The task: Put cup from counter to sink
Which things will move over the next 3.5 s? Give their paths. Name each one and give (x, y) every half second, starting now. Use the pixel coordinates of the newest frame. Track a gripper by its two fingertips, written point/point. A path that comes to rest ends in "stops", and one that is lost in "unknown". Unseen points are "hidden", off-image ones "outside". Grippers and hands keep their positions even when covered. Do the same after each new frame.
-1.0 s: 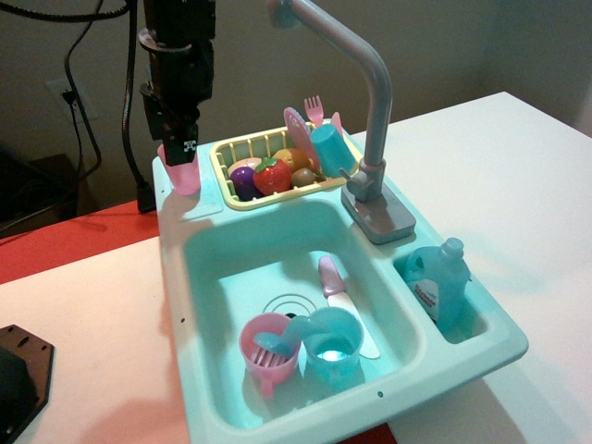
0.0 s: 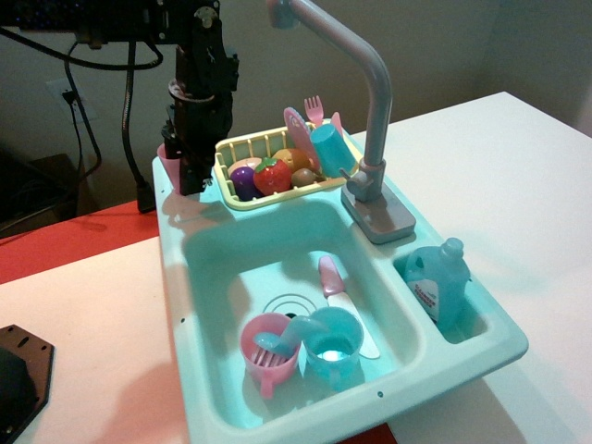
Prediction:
pink plastic cup: (180, 168) (177, 171) (196, 153) (242, 193) (260, 230) (258, 254) (245, 270) (233, 283)
black robot gripper: (192, 193)/(180, 167) (185, 188)/(179, 172) (204, 170)/(198, 155) (249, 213)/(243, 197) (265, 251)/(260, 234) (265, 266)/(258, 242) (237, 226)/(229, 199) (211, 186)/(203, 159)

